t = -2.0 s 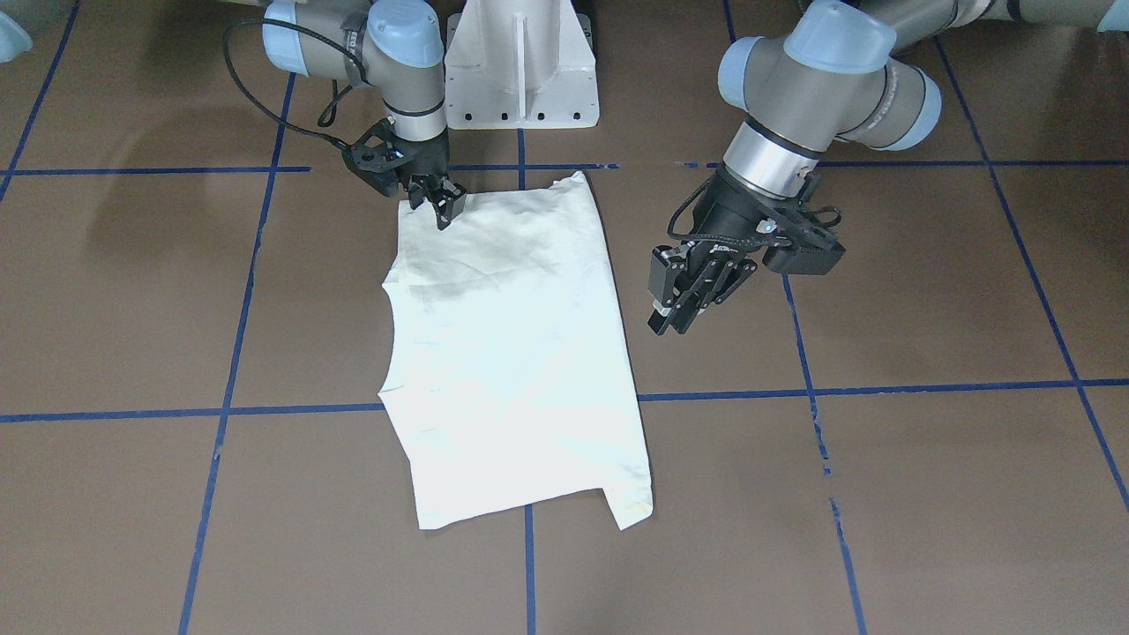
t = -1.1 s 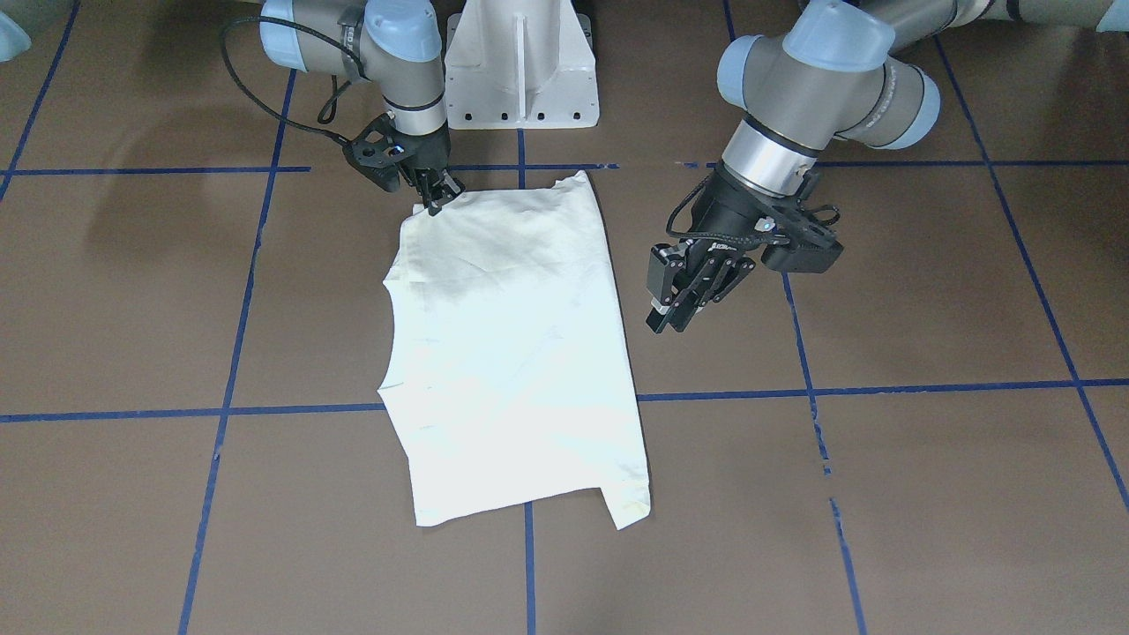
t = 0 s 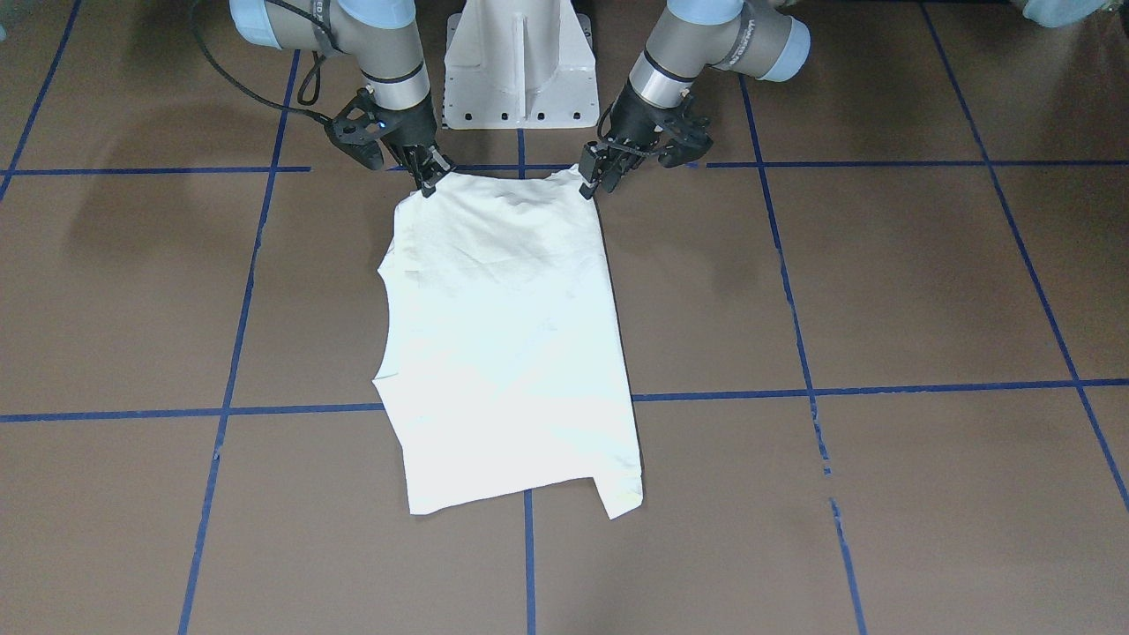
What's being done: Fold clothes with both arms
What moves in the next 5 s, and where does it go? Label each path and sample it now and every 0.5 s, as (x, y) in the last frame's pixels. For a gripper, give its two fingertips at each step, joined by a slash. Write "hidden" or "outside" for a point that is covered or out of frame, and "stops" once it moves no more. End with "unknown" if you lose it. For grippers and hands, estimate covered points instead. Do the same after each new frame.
white t-shirt: (508, 340) (508, 340) (508, 340) (508, 336) (507, 312) (507, 304) (510, 342) (511, 367) (510, 382) (510, 397) (510, 397)
robot's left gripper: (603, 192)/(582, 199) (592, 173)/(574, 179) (586, 171)/(571, 176) (573, 175)/(572, 176) (568, 127)/(567, 127) (576, 175)/(575, 175) (580, 274)/(579, 274) (586, 358)/(585, 359) (624, 441)/(613, 445) (656, 422)/(603, 433) (685, 400)/(629, 409)
robot's right gripper: (430, 195)/(428, 194) (430, 195)/(429, 194) (430, 195)/(428, 194) (431, 194)/(429, 193) (445, 163)/(443, 162) (430, 192)/(429, 191) (428, 302)/(426, 300) (430, 367)/(429, 365) (436, 430)/(424, 418) (464, 421)/(419, 392) (485, 364)/(480, 362)

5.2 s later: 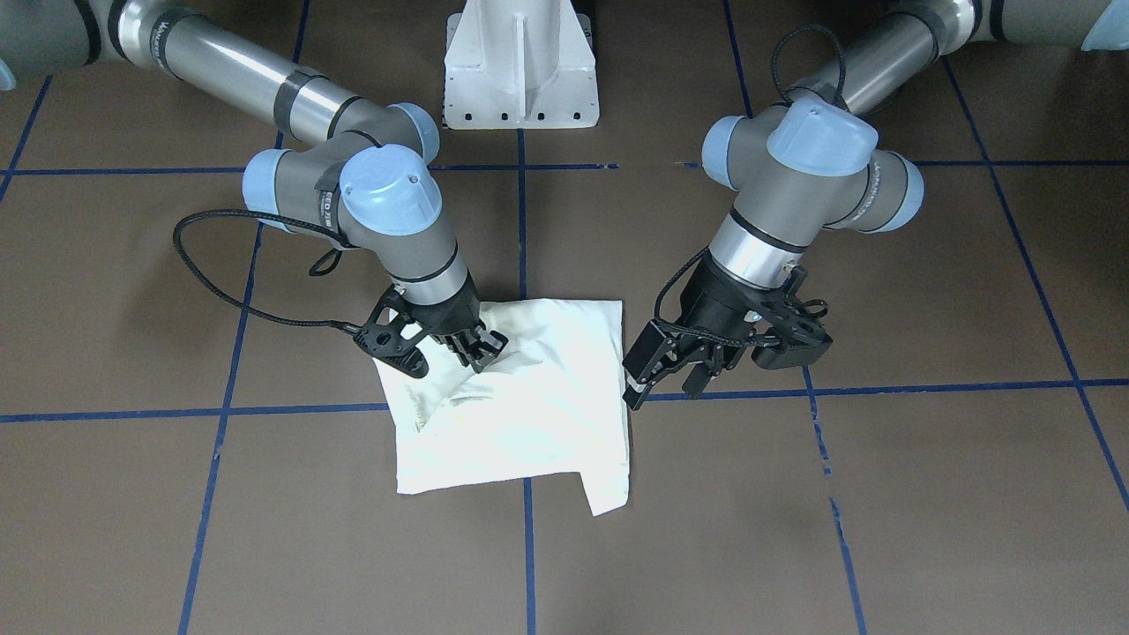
robot's left gripper: (687, 400)/(631, 408) (692, 399)/(637, 408) (690, 397)/(636, 407) (620, 382)/(566, 394) (533, 369)/(506, 375) (493, 362)/(493, 362) (528, 429)/(528, 429) (568, 487)/(568, 487) (551, 401)/(550, 401) (553, 376)/(552, 376) (632, 445)/(632, 445)
robot's right gripper: (485, 364)/(485, 364) (473, 417)/(473, 417) (421, 508)/(421, 508) (305, 511)/(305, 511) (235, 488)/(235, 488) (228, 484)/(228, 484) (229, 482)/(229, 482) (231, 478)/(231, 478) (198, 451)/(198, 451) (182, 438)/(182, 438) (185, 435)/(185, 435)

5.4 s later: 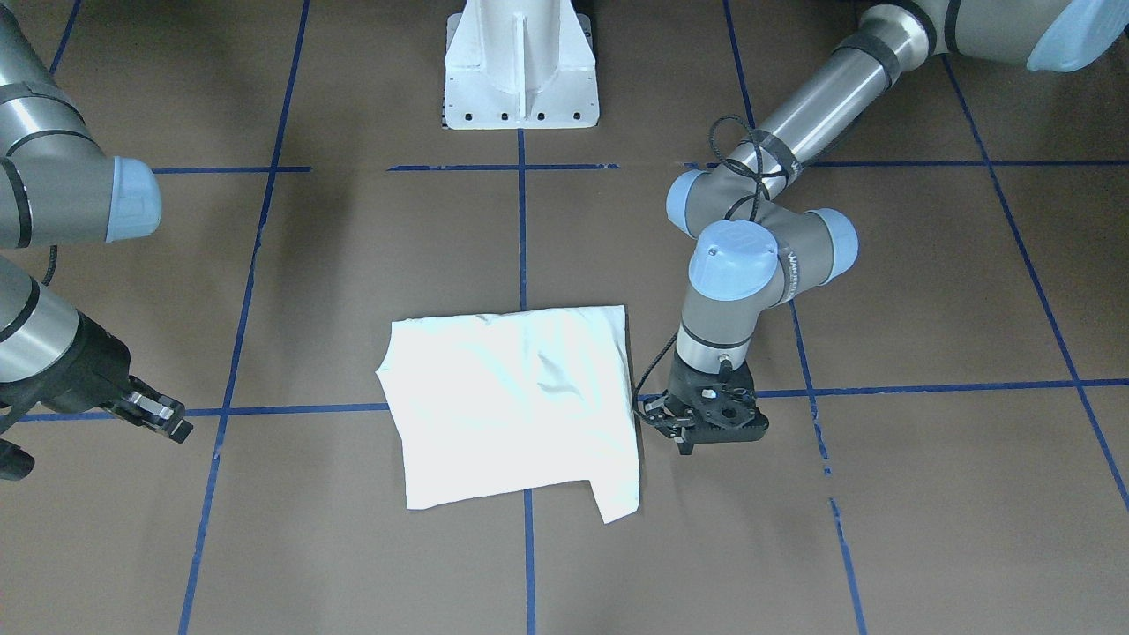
robot's left gripper: (700, 460)/(699, 460) (826, 457)/(826, 457) (1035, 379)/(1031, 378) outside outside outside outside stops
robot's right gripper: (184, 436)/(184, 436) (63, 451)/(63, 451) outside outside outside outside outside stops

